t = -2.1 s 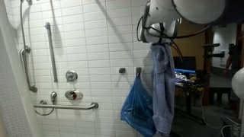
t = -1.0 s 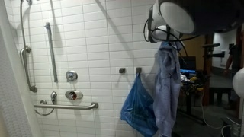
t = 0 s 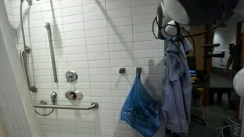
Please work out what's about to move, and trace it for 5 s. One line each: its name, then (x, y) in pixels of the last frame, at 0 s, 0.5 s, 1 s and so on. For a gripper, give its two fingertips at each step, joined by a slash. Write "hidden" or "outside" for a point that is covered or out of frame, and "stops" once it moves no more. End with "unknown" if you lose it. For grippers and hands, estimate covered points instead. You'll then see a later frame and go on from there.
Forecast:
blue-grey towel: (177, 88) (177, 88) (177, 88) (177, 86) (179, 78) (181, 70) (183, 71) (182, 74) (178, 80) (171, 80) (171, 78)
gripper: (179, 40)/(178, 39) (180, 40)/(180, 39) (176, 41)/(176, 40) (176, 40)/(176, 39) (180, 30)/(180, 30) (184, 21)/(183, 21) (182, 22)/(181, 22) (179, 26)/(179, 26) (173, 33)/(173, 32) (172, 36)/(172, 36) (176, 35)/(176, 34)

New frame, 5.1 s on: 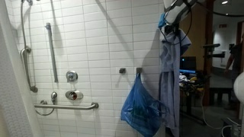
blue-grey towel: (172, 78) (175, 82) (176, 84) (175, 87) (175, 89) (174, 90) (174, 90) (174, 90) (173, 89) (171, 86) (170, 84)
gripper: (177, 34)/(177, 34) (180, 34)/(181, 34) (179, 36)/(179, 36) (179, 37)/(179, 37) (178, 38)/(178, 38) (176, 40)/(176, 40) (174, 42)/(174, 41) (174, 42)/(174, 41) (171, 37)/(171, 37) (168, 34)/(167, 33) (168, 34)/(168, 33)

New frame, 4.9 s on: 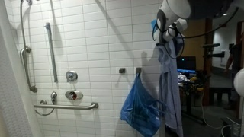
blue-grey towel: (170, 84) (170, 82) (171, 75) (174, 69) (172, 64) (175, 58) (180, 53) (183, 53) (180, 63) (170, 76) (164, 81)
gripper: (168, 34)/(168, 33) (170, 30)/(170, 29) (173, 21)/(173, 20) (170, 15)/(170, 15) (172, 12)/(172, 12) (175, 8)/(175, 7) (183, 2)/(182, 2) (179, 4)/(179, 4) (174, 9)/(174, 9) (166, 26)/(166, 25) (162, 32)/(162, 31)

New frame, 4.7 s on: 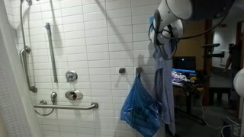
blue-grey towel: (165, 81) (163, 81) (162, 81) (162, 81) (162, 80) (162, 80) (164, 82) (166, 86) (167, 89) (171, 91) (176, 91)
gripper: (164, 30)/(164, 29) (161, 33)/(161, 32) (161, 37)/(161, 37) (162, 40)/(162, 39) (163, 40)/(163, 40) (162, 41)/(162, 40) (161, 42)/(161, 41) (162, 45)/(161, 45) (165, 47)/(165, 47) (172, 52)/(171, 52) (178, 52)/(178, 52)

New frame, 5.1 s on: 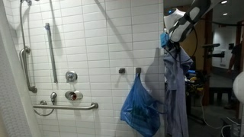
blue-grey towel: (177, 91) (181, 85) (183, 80) (184, 75) (190, 71) (192, 66) (181, 59) (185, 55) (192, 53) (195, 59) (185, 70)
gripper: (178, 51)/(178, 51) (182, 39)/(182, 39) (183, 36)/(183, 35) (189, 28)/(189, 27) (195, 16)/(196, 15) (186, 10)/(186, 9) (181, 7)/(180, 6) (183, 1)/(183, 0) outside (187, 6)/(187, 5) (181, 19)/(180, 18)

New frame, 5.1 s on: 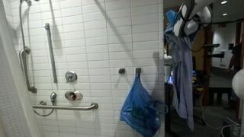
blue-grey towel: (182, 72) (170, 79) (161, 83) (152, 85) (151, 81) (151, 78) (151, 76) (153, 68) (153, 68) (151, 72) (148, 77)
gripper: (178, 21)/(178, 21) (159, 31)/(158, 30) (146, 43)/(145, 42) (142, 48)/(141, 48) (143, 40)/(143, 40) (144, 35)/(143, 35) (142, 30)/(142, 29) (147, 25)/(147, 24) (156, 1)/(156, 1) (153, 3)/(153, 2) (140, 31)/(140, 31)

